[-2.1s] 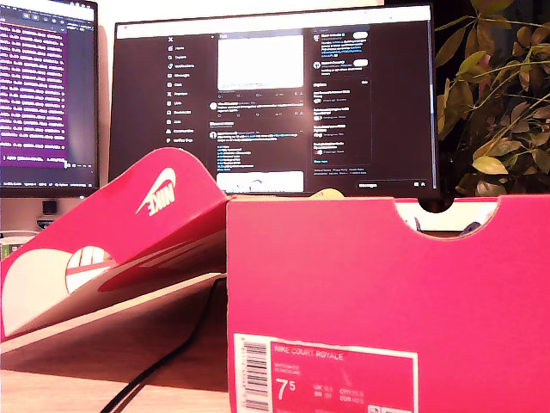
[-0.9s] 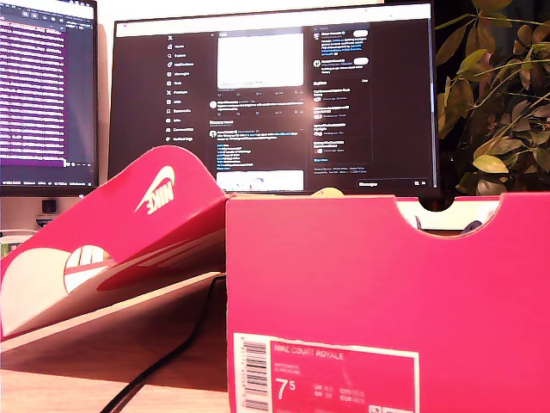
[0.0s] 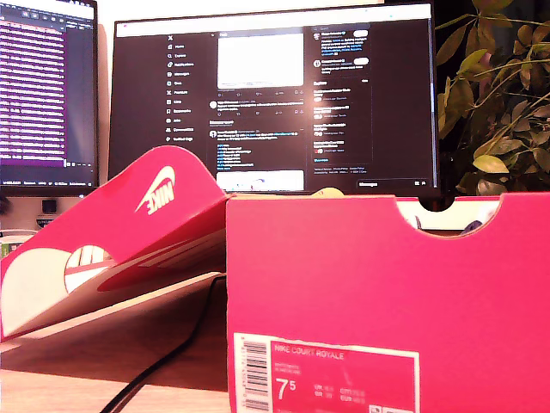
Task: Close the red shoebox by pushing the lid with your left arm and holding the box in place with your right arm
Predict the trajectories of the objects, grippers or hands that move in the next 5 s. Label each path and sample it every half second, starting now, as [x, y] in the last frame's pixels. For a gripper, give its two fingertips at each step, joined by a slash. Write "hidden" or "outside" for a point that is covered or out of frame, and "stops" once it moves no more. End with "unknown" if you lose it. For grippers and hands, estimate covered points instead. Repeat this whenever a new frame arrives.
red shoebox: [392, 311] [392, 311] [394, 310] [395, 307] [396, 306] [400, 307] [404, 308] [406, 308] stops
red shoebox lid: [116, 244] [116, 244] [117, 241] [114, 196] [126, 155] [198, 124] [270, 94] [368, 96] [413, 186] [414, 240] [417, 241]
left gripper: outside [7, 152]/[1, 151] [29, 169]/[19, 163] [33, 113]/[22, 108] [46, 65]/[35, 62] [94, 47]/[84, 48] [142, 30]/[133, 35] [177, 33]/[168, 40] [189, 39]/[178, 46] [180, 45]/[170, 52] [168, 47]/[159, 55]

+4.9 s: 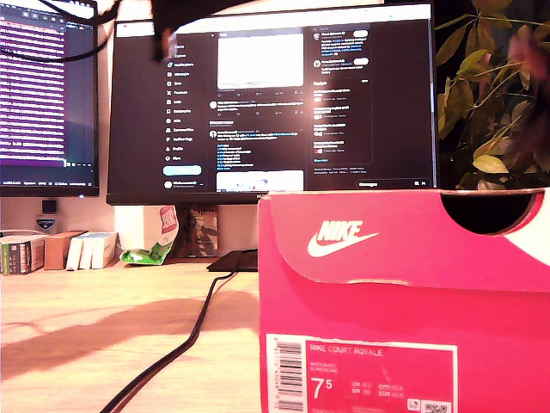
red shoebox lid: [417, 241] [417, 241] [417, 241] [417, 241] [417, 241] [417, 241] [417, 241] [417, 241] [413, 251] [413, 252] [415, 247]
left gripper: [168, 53]/[158, 60] [167, 22]/[161, 32] outside outside outside outside outside outside outside outside outside

